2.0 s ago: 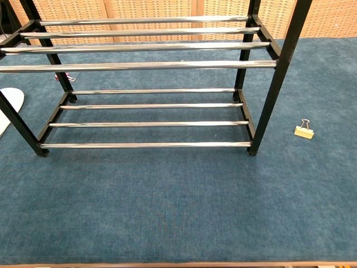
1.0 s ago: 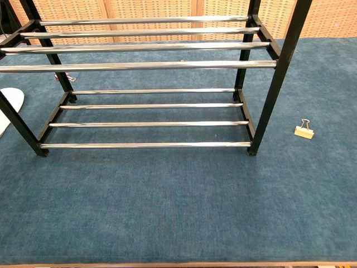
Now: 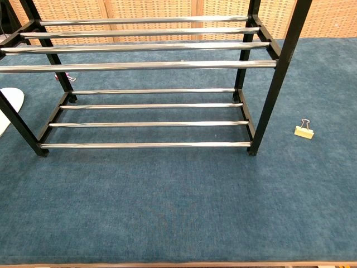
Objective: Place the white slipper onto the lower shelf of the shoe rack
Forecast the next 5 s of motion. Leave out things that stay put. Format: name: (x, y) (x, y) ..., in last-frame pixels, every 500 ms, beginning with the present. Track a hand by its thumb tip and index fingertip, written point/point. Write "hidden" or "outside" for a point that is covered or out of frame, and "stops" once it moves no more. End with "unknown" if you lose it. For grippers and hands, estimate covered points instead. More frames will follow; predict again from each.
white slipper: (4, 111) (4, 111) (3, 91) (3, 105) (2, 133) (6, 171) (30, 183) (64, 171) (78, 167) (78, 160) (82, 149)
five-fingered robot hand: outside outside outside outside outside outside (8, 183)/(17, 177) (51, 164)/(66, 158) (84, 150)/(95, 146) (95, 138)/(103, 134) (98, 125)/(105, 121)

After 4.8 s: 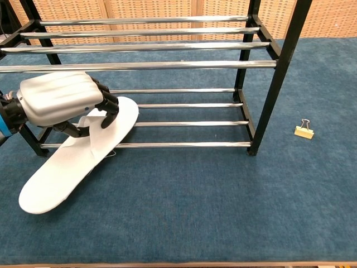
white slipper: (80, 155) (85, 141) (90, 134) (95, 132) (99, 129) (98, 128) (98, 128) (99, 132) stops
five-fingered robot hand: (96, 131)/(104, 126) (101, 118)/(107, 114) (107, 113)/(112, 109) (110, 110)/(114, 106) (109, 107)/(113, 103) (110, 106)/(118, 100) (111, 107)/(124, 99) (121, 116)/(137, 107) (123, 121)/(139, 112) (129, 130)/(146, 121) (133, 146)/(152, 138)

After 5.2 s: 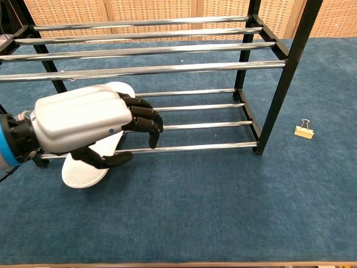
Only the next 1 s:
five-fingered robot hand: (132, 155)/(152, 147) (69, 174)/(96, 167) outside

